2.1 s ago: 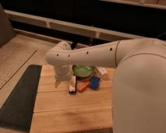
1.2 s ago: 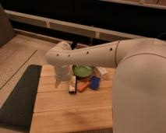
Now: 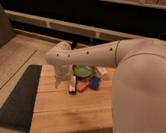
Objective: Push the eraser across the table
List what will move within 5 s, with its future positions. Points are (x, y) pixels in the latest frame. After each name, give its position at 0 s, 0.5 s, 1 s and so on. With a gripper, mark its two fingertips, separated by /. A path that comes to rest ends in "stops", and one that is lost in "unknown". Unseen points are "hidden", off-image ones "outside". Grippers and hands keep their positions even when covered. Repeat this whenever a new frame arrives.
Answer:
robot's right gripper: (58, 88)/(74, 86) (58, 88)/(74, 86) (59, 87)/(75, 85) (63, 85)/(79, 85) (68, 84)/(83, 85) (68, 84)/(84, 85) (73, 81)/(88, 85) (77, 80)/(91, 83) (80, 79)/(94, 82) (81, 77)/(94, 79) (83, 77)/(90, 78)

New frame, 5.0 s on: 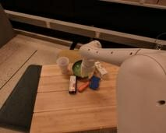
robot's right gripper: (83, 77)/(90, 78) (85, 76)/(86, 77) (84, 78)/(85, 78) (84, 80)/(85, 80) (84, 80)/(85, 80) (83, 80)/(84, 80) (80, 81)/(81, 81) (80, 82)/(81, 82) (78, 82)/(79, 82) (77, 82)/(78, 82) (74, 82)/(75, 82)

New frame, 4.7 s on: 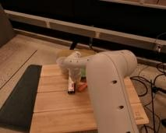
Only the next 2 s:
black eraser with white label: (72, 85) (69, 85) (67, 86) (63, 87) (59, 88)
robot's right gripper: (76, 82)/(77, 82) (73, 83)/(74, 82) (70, 84)/(71, 84) (66, 84)/(67, 84) (62, 85)/(63, 85)

